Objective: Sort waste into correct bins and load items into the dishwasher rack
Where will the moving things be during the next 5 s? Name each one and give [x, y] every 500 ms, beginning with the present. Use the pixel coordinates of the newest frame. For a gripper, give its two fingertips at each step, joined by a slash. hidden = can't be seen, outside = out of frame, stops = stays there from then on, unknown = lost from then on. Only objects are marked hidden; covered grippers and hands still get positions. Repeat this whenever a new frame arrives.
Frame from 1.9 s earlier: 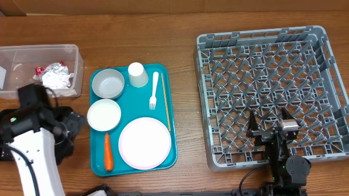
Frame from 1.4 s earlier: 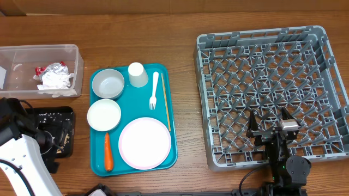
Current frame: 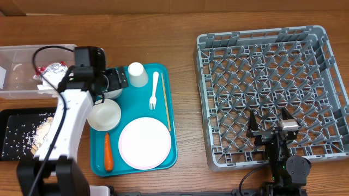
grey bowl: [108, 84] hidden hidden hidden hidden hidden [105, 77] [89, 81] [50, 104] [45, 116] [65, 99]
robot's left gripper: [99, 83]/[125, 77] [106, 85]/[131, 87] [111, 90]/[131, 93] [114, 90]/[124, 92] [117, 89]/[120, 90] [121, 86]/[122, 86] [116, 75]/[116, 75] [99, 72]/[99, 72] [59, 87]/[59, 87] [46, 100]/[46, 100] [70, 85]/[70, 85]

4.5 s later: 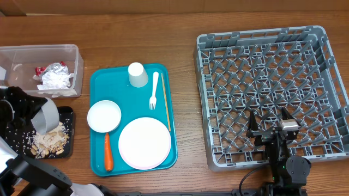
grey bowl: [45, 116] [65, 99] [96, 100] [127, 102] [143, 109] [144, 126] [146, 136] [146, 138] stops
robot's left gripper: [46, 100]/[46, 100] [70, 85]/[70, 85] [142, 92]/[142, 92] [162, 101]/[162, 101] [157, 108]/[157, 108] [160, 125]/[160, 125] [156, 135]/[159, 135] [146, 130]/[173, 133] [108, 106]/[135, 99] [108, 114]/[129, 108] [107, 117]/[128, 111]

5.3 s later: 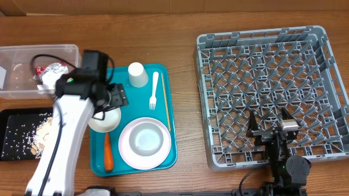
robot's left gripper: [99, 108]/[121, 100] [67, 125]/[88, 101] [67, 125]/[87, 101] [66, 125]/[87, 101] [64, 121]/[80, 95] [41, 111]/[61, 86] [13, 126]/[40, 100] [2, 137]/[28, 109] outside/[11, 126] stops
robot's right gripper: [252, 110]/[281, 108] [237, 119]/[263, 104] [226, 147]/[242, 118] [240, 150]/[262, 111] [248, 119]/[269, 75] [199, 96]/[212, 65] [157, 114]/[180, 93] [140, 137]/[161, 116] [136, 155]/[156, 135] [130, 162]/[147, 142] [131, 156]/[146, 140]

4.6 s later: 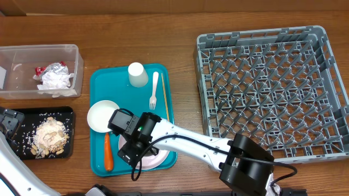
grey bowl: [146, 139] [146, 139] [146, 139] [146, 139] [146, 139] [148, 134] [160, 95] [237, 38] [285, 24] [275, 36] [271, 44]
robot's right gripper: [129, 160]/[146, 141] [130, 154]/[145, 140] [132, 152]/[143, 142] [133, 157]/[143, 148] [136, 155]/[140, 151] [137, 145]/[137, 145] [145, 111]/[145, 111] [238, 36]/[238, 36] [288, 24]/[288, 24] [279, 32]/[279, 32] [274, 40]/[274, 41]

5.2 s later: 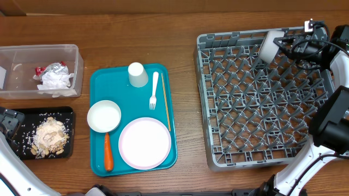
grey bowl: [270, 46] [275, 49] [286, 67] [287, 72] [287, 72] [287, 72] [287, 72] [287, 72] [286, 71] [282, 60] [276, 52]
grey dishwasher rack: [272, 97] [272, 97] [273, 99] [274, 99] [274, 99] [274, 99] [274, 99] [274, 99] [274, 99] [273, 89] [271, 81]
robot's right gripper: [274, 41]/[274, 41] [281, 45]/[281, 45] [318, 49]/[328, 61] [291, 31]/[312, 48] [209, 64]/[237, 68] [193, 85]/[219, 88] [194, 93]/[216, 96] [200, 94]/[204, 95] [202, 99]/[205, 99] [206, 100]/[209, 99] [207, 96]/[209, 96]

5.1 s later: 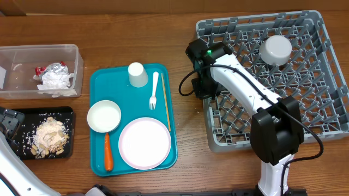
robot's right gripper: [206, 95]/[209, 95] [206, 92]/[207, 92] [203, 93]/[215, 92] [186, 74]/[215, 73] [152, 89]/[176, 80] [123, 103]/[147, 91] [112, 116]/[137, 103] [110, 117]/[129, 108] [111, 119]/[129, 110] [114, 117]/[126, 112] [114, 117]/[125, 112]

